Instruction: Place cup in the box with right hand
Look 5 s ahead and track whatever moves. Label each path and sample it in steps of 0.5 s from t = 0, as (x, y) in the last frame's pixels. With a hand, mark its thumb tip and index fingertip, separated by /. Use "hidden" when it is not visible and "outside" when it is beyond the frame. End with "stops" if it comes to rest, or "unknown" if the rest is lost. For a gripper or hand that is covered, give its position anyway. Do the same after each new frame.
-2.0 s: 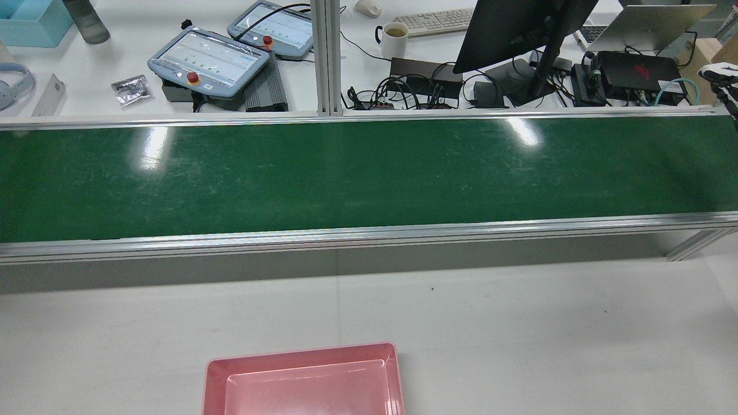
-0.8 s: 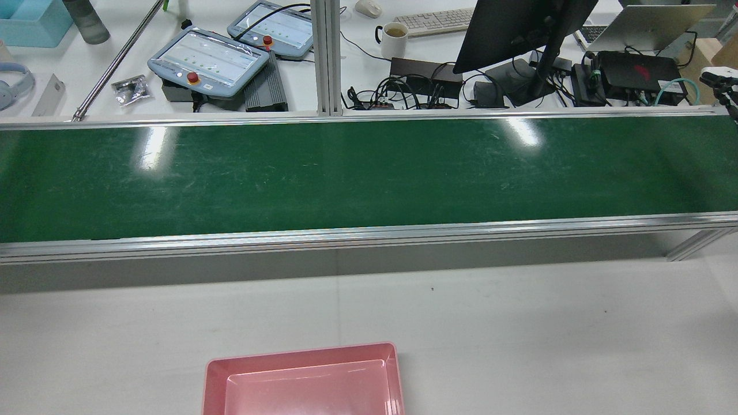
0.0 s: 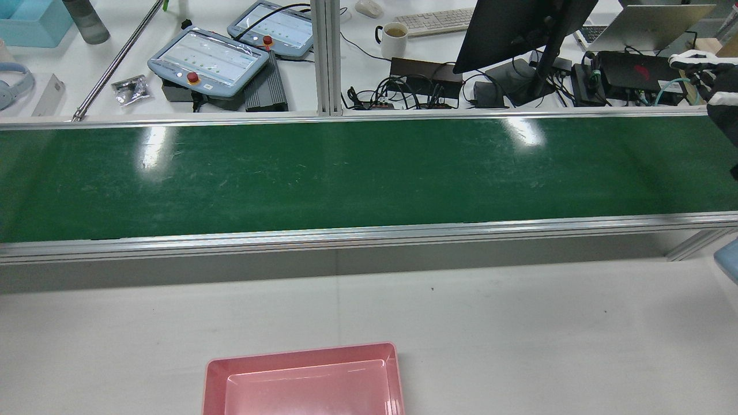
light blue plastic cup: hidden hidden hidden hidden (9, 147) (22, 142) (40, 140) (59, 139) (79, 138) (100, 138) (121, 138)
white and black robot hand: (709, 99)/(673, 59) (623, 83)/(602, 46) (574, 97)/(567, 60) (565, 98)/(559, 58) (567, 102)/(560, 59) (584, 112)/(571, 64) (572, 121)/(555, 74) (553, 128)/(534, 84) stops

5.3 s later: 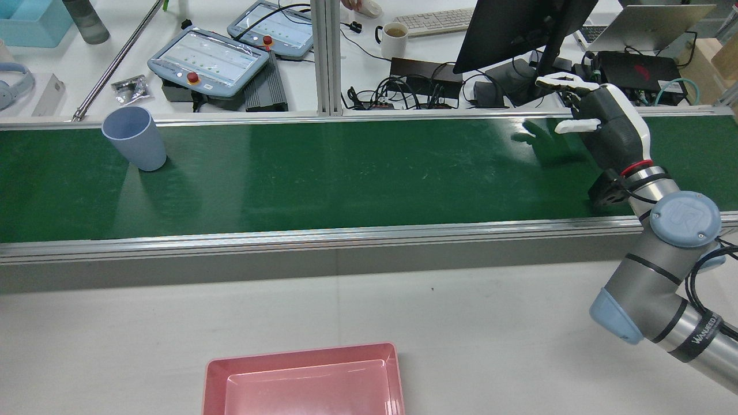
light blue plastic cup: (135, 137) (156, 136) (177, 136) (199, 135) (221, 135) (241, 134) (261, 133) (281, 133) (302, 132) (321, 131) (341, 131)
white and black robot hand: (556, 128)/(536, 81) (553, 130)/(534, 85) (550, 129)/(530, 85) (546, 127)/(526, 83) (540, 129)/(524, 86) (539, 132)/(524, 89) (539, 133)/(524, 92) stops

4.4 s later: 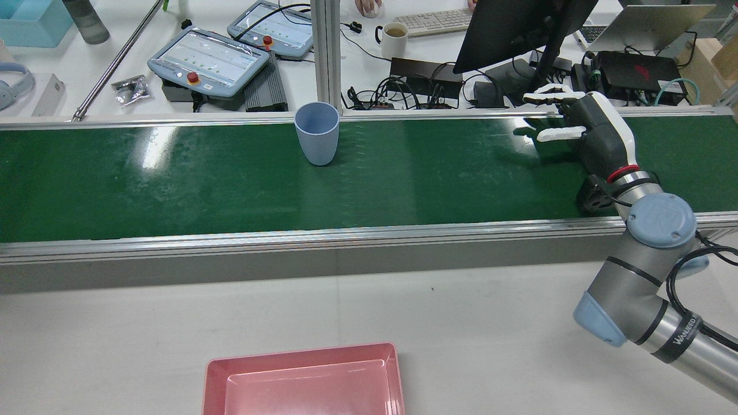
light blue plastic cup: (317, 131) (337, 131) (357, 130) (377, 130) (397, 130) (416, 129) (437, 128) (456, 128) (474, 128) (492, 128) (509, 127)
white and black robot hand: (537, 136)/(524, 98) (536, 135)/(522, 97) (534, 135)/(520, 96) (531, 134)/(517, 94) (533, 135)/(519, 93) (530, 136)/(516, 93) (524, 139)/(509, 96) (521, 141)/(504, 99) stops

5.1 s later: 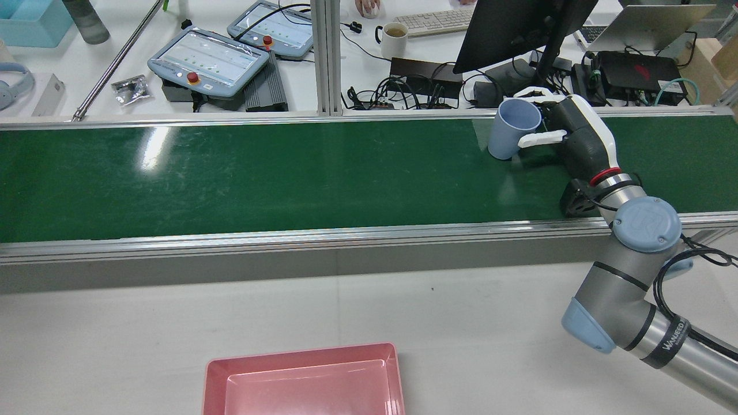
light blue plastic cup: (513, 127) (524, 126) (534, 118) (531, 102) (488, 152) (428, 234) (368, 316) (339, 358) (336, 366) (344, 368) hidden
white and black robot hand: (519, 143)/(505, 100) (516, 141)/(506, 102) (515, 134)/(510, 96) (509, 123)/(505, 80) (468, 181)/(458, 131) (414, 271)/(396, 216) (359, 361)/(333, 301) (344, 408)/(303, 343) (349, 407)/(300, 347) (333, 370)/(301, 349) (343, 334)/(314, 323)

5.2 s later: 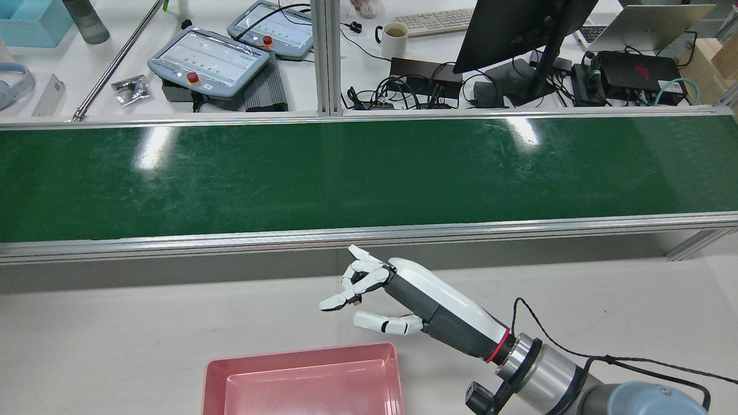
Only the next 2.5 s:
white and black robot hand: (354, 319)/(321, 307) (490, 221)/(442, 191) (630, 139)/(578, 105) outside outside outside

